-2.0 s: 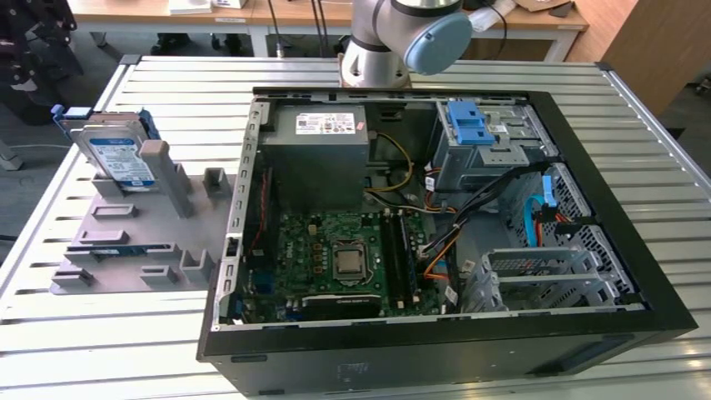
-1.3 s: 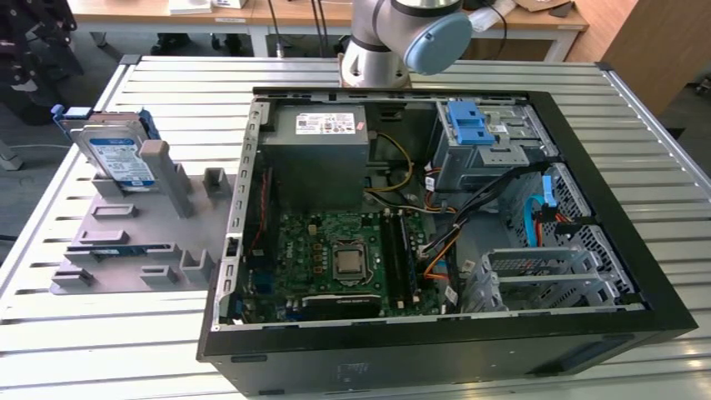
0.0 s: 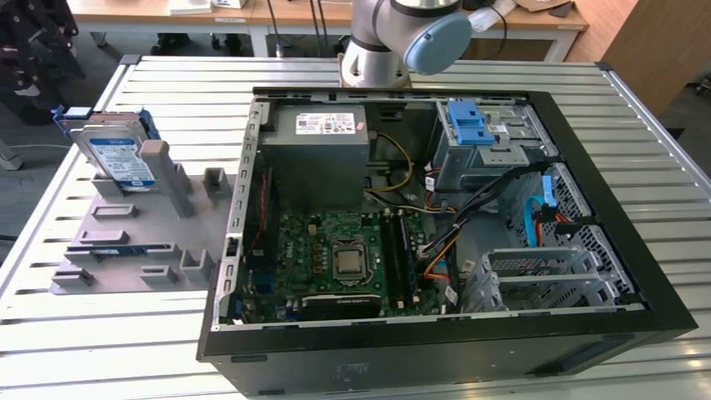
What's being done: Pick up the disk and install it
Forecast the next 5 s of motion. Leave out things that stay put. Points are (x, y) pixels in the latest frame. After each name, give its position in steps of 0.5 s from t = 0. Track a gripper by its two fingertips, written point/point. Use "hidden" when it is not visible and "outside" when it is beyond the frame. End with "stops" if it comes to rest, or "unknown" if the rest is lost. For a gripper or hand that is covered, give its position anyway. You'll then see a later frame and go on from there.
gripper: (78, 82)/(53, 110) (79, 85)/(55, 113) (81, 86)/(57, 114) (83, 90)/(59, 118) (83, 91)/(60, 119) (83, 91)/(60, 119) (84, 94)/(61, 121) (85, 95)/(63, 123) (86, 99)/(64, 126) (86, 102)/(65, 130) (88, 105)/(68, 133)

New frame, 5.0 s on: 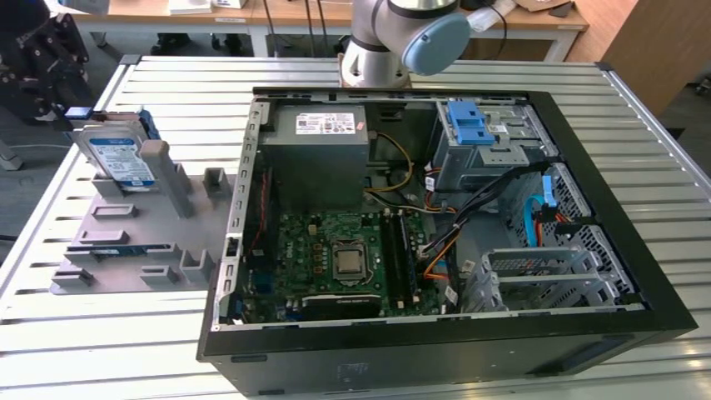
gripper: (88, 105)/(68, 133) (90, 108)/(70, 136) (92, 112)/(72, 140) (93, 114)/(74, 141) (92, 118)/(77, 139) (93, 120)/(79, 141) (94, 122)/(80, 143) (95, 124)/(81, 145) stops

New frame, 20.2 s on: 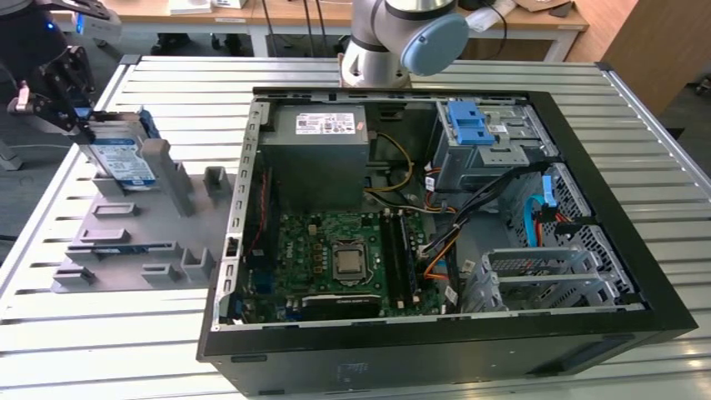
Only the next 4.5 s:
hard disk in blue caddy: (116, 149) (115, 148) (115, 148) (114, 147) (113, 146) (112, 144) (111, 141) (109, 139) stops
gripper: (96, 132)/(88, 146) (96, 132)/(88, 146) (95, 132)/(88, 145) (94, 130)/(87, 144) (94, 129)/(86, 142) (92, 127)/(85, 140) (91, 125)/(83, 138) (89, 122)/(81, 136) (87, 119)/(79, 133) (86, 117)/(78, 131)

